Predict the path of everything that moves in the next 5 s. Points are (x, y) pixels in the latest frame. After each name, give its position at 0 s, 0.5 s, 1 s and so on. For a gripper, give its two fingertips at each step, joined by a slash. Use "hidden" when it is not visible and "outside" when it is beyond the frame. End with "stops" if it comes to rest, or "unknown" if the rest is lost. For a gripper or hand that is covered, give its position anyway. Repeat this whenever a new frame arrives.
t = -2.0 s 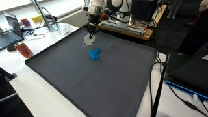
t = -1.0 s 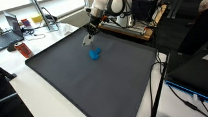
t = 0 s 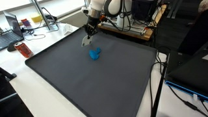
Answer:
white scraper: (87, 41) (85, 39) (84, 38) (85, 39) (86, 40) (87, 42) (89, 44) (88, 42) (84, 38) (80, 35) (85, 34)
gripper: (88, 38)/(88, 39) (85, 36)/(86, 36) (85, 36)/(85, 36) (87, 36)/(87, 36) (89, 36)/(89, 37) (90, 38)/(91, 39) (92, 41)/(93, 41) (92, 41)/(92, 42) (84, 34)/(85, 34) (81, 31)/(81, 31) (85, 29)/(85, 29)

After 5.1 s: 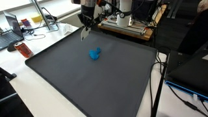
white scraper: (85, 33) (92, 37) (93, 38) (98, 40) (99, 42) (96, 44) (95, 46) (94, 47) (94, 49) stops
gripper: (86, 30)/(86, 30) (92, 35)/(93, 35) (93, 35)/(93, 35) (99, 37)/(100, 37) (100, 39)/(100, 39) (95, 41)/(96, 42) (94, 43)/(95, 43) (94, 45)/(95, 45) (94, 46)/(95, 46) (94, 46)/(94, 47) (94, 48)/(94, 48)

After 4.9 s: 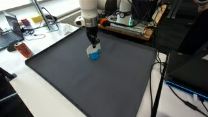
white scraper: (94, 50) (94, 51) (94, 50) (95, 50) (95, 49) (95, 47) (96, 44) (95, 39) (90, 35) (88, 34) (87, 36)
gripper: (94, 47)/(94, 48) (94, 48)/(95, 49) (94, 48)/(94, 48) (94, 47)/(95, 48) (95, 46)/(95, 46) (95, 44)/(95, 44) (98, 41)/(98, 41) (95, 35)/(95, 35) (91, 32)/(91, 32) (88, 30)/(88, 30) (88, 33)/(88, 33)

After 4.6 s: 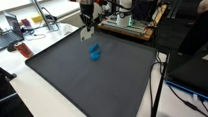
white scraper: (87, 33) (86, 37) (85, 38) (84, 39) (84, 39) (84, 39) (88, 39) (92, 40) (95, 41) (98, 43) (100, 46)
gripper: (88, 31)/(88, 31) (87, 34)/(88, 34) (86, 36)/(86, 36) (85, 38)/(85, 38) (85, 39)/(85, 39) (86, 38)/(86, 38) (86, 35)/(86, 35) (92, 36)/(93, 37) (96, 38)/(97, 38) (98, 39)/(98, 40) (101, 43)/(101, 44)

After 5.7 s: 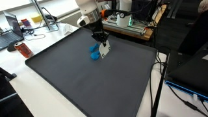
white scraper: (105, 49) (105, 49) (103, 47) (100, 48) (96, 46) (93, 43) (90, 41) (87, 38) (85, 38) stops
gripper: (104, 46)/(105, 46) (105, 46)/(105, 46) (101, 44)/(102, 44) (98, 45)/(98, 45) (95, 44)/(96, 44) (93, 40)/(93, 40) (88, 38)/(89, 37) (86, 35)/(86, 35) (83, 36)/(83, 36) (81, 35)/(81, 35) (84, 35)/(85, 35)

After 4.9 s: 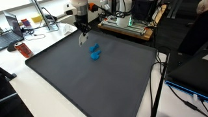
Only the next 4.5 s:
white scraper: (83, 39) (85, 38) (86, 38) (87, 36) (90, 36) (92, 36) (91, 34) (89, 34) (87, 34) (87, 34)
gripper: (84, 35)/(84, 35) (87, 36)/(87, 36) (87, 35)/(87, 35) (89, 34)/(89, 34) (92, 34)/(92, 34) (93, 33)/(94, 34) (91, 30)/(91, 31) (95, 30)/(95, 30) (86, 30)/(87, 30) (86, 30)/(86, 30)

